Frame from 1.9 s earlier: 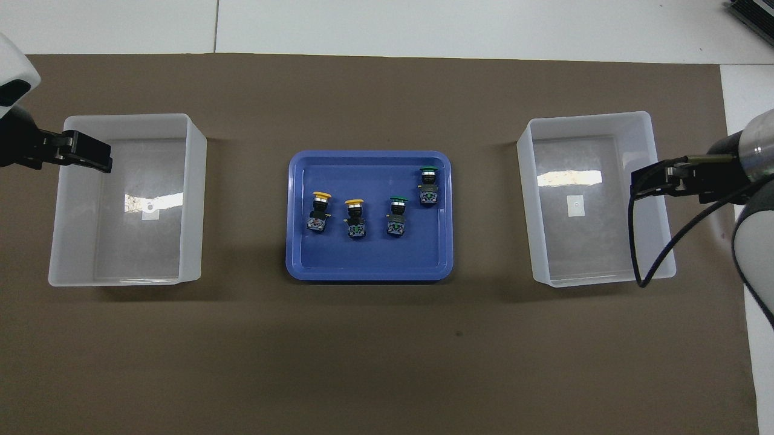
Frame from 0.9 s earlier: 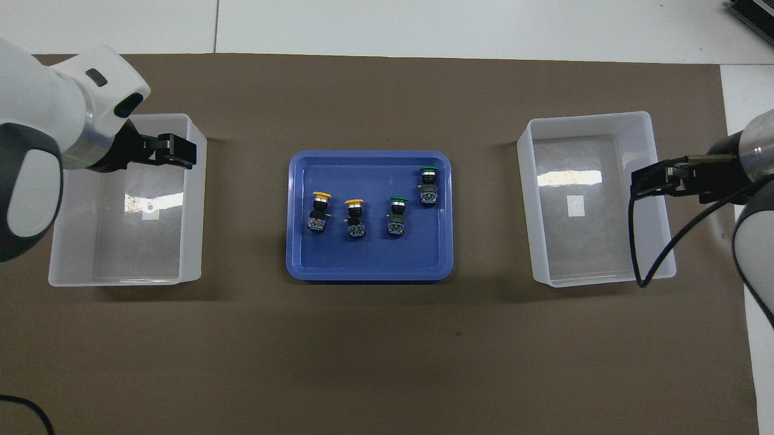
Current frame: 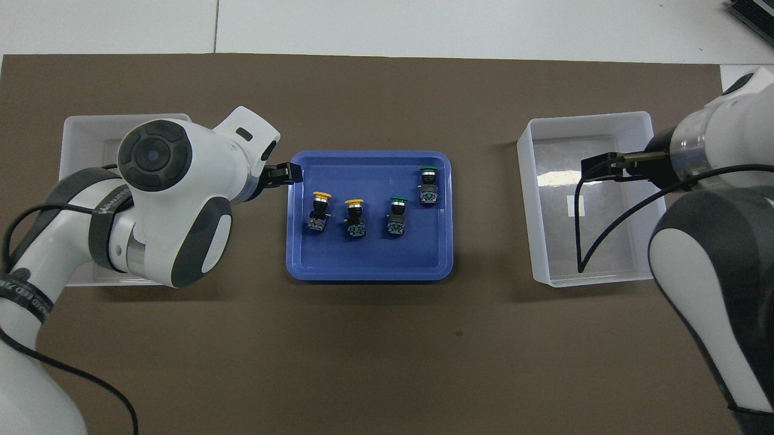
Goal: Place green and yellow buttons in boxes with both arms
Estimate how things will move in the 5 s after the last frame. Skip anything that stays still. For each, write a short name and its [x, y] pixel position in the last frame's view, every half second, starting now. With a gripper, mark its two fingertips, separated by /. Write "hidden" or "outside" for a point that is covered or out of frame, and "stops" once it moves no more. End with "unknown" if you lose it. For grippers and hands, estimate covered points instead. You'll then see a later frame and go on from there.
yellow button: [319, 211] [319, 211] [319, 211] [319, 211] [323, 211] [323, 209] [301, 184] [218, 150] [117, 156] [98, 180] [112, 192]
green button: [428, 185] [428, 185] [428, 185] [428, 185] [428, 185] hidden hidden hidden hidden [444, 167] [511, 154]
robot's left gripper: [288, 177]/[240, 184] [329, 183]/[287, 192] [331, 185]/[294, 193] [334, 196]/[304, 202] [335, 203]/[314, 207] [330, 203]/[316, 205] [307, 178]/[293, 181] [226, 138]/[209, 142] [124, 144]/[106, 146] [105, 172]/[89, 173] [122, 186]/[107, 187]
robot's right gripper: [647, 174]/[587, 175] [542, 168]/[490, 167] [489, 172]/[440, 171] [466, 164]/[419, 166] [451, 171]/[406, 175] [436, 175]/[406, 178] [442, 179]/[413, 182] [439, 181]/[411, 184] [429, 186]/[412, 188] [447, 168]/[430, 169] [525, 154]/[505, 153]

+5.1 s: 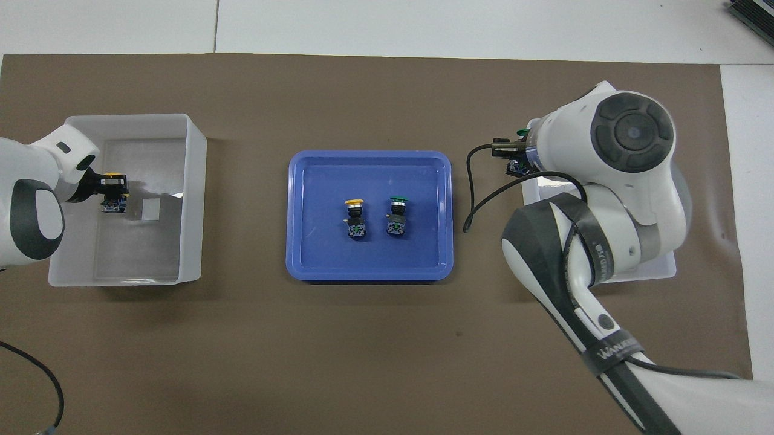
yellow button: [354, 217] [354, 217] [354, 217] [354, 217] [354, 217] [354, 217] [354, 217] [354, 217] hidden hidden [340, 192]
green button: [520, 152] [593, 162] [592, 164] [594, 163] [593, 162] [593, 162] [593, 162] [593, 162] hidden hidden [593, 162]
robot's left gripper: [123, 186]/[107, 187] [128, 182]/[98, 183] [135, 151]/[97, 151] [223, 146]/[186, 150] [303, 164]/[270, 169] [350, 188]/[320, 193] [363, 199]/[333, 203] [370, 210]/[340, 214] [371, 217]/[348, 220] [369, 217]/[350, 220] [350, 191]/[331, 196]
robot's right gripper: [534, 154]/[513, 152] [605, 161]/[585, 162] [602, 161]/[585, 165] [604, 162]/[587, 165] [603, 160]/[584, 164] [628, 145]/[584, 154] [631, 162]/[581, 169] [591, 170]/[540, 174] [535, 175]/[485, 177] [494, 173]/[447, 173] [459, 181]/[415, 177]

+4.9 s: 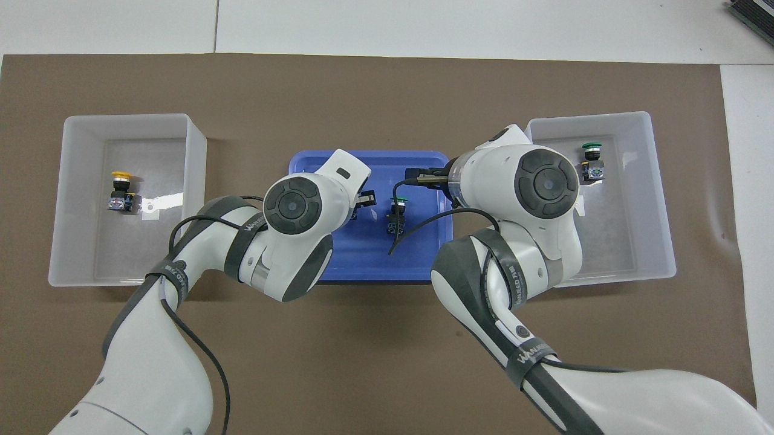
yellow button: [352, 201] [284, 149] [160, 129] [142, 161] [158, 191] [165, 196] stops
green button: [397, 216] [397, 216] hidden hidden hidden hidden [530, 162] [551, 165] [576, 168] stops
robot's left gripper: [357, 200]/[338, 204] [292, 148]/[271, 155] [166, 126]/[144, 132] [151, 160]/[129, 164] [167, 190]/[147, 194] [171, 192]/[146, 197] [151, 163]/[117, 168] [131, 153]/[91, 157] [113, 163]/[67, 163] [95, 172]/[39, 166] [104, 178]/[38, 170]
robot's right gripper: [462, 180]/[417, 177] [433, 186]/[388, 186] [420, 199]/[377, 203] [419, 219]/[377, 223] [411, 223]/[385, 223] [431, 202]/[411, 201] [519, 177]/[496, 176] [595, 171]/[573, 173] [586, 175]/[567, 178] [588, 174]/[570, 177] [582, 171]/[564, 174]

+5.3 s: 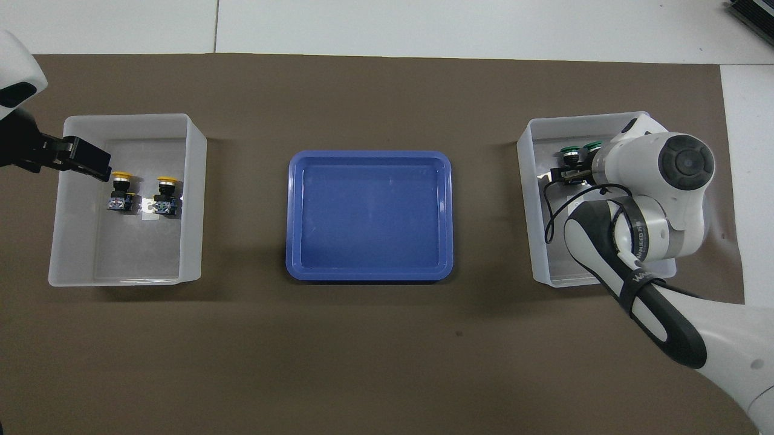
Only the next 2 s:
robot's right gripper: [592, 166]/[558, 172] [620, 154]/[572, 158] [661, 184]/[604, 182] [692, 187]/[629, 184] [686, 195]/[624, 192]

